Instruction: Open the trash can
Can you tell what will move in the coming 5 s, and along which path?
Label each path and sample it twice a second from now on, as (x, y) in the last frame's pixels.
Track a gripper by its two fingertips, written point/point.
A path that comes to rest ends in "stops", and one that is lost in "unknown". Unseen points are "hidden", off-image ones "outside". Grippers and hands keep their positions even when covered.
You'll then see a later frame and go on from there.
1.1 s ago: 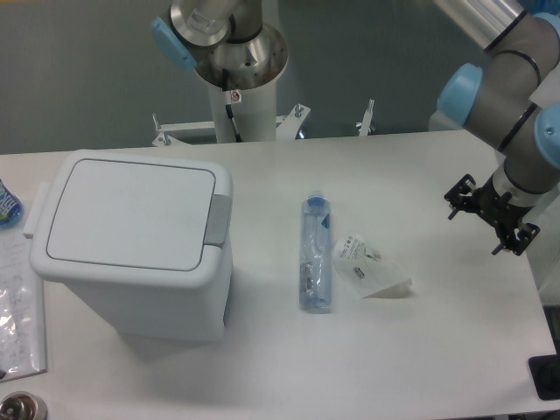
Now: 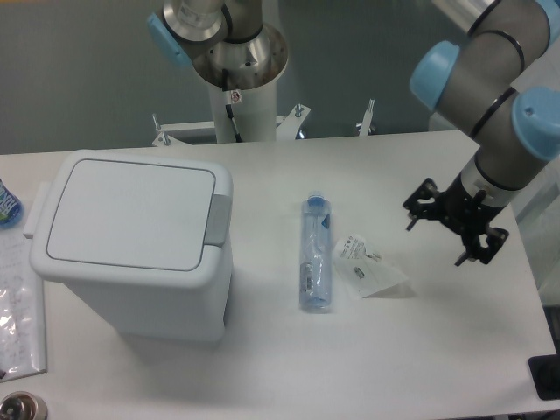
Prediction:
white lidded trash can: (136, 242) (136, 242) (136, 242) (136, 242) (136, 242) (136, 242) (134, 241) (129, 236) (123, 230) stops
gripper: (456, 257)/(409, 226) (421, 281)/(370, 251) (383, 277)/(327, 251) (309, 271)/(251, 244) (284, 247)/(226, 219) (282, 254)/(226, 228) (282, 255)/(227, 229) (282, 255)/(226, 228) (307, 258)/(249, 233) (406, 255)/(348, 232) (471, 242)/(417, 222)

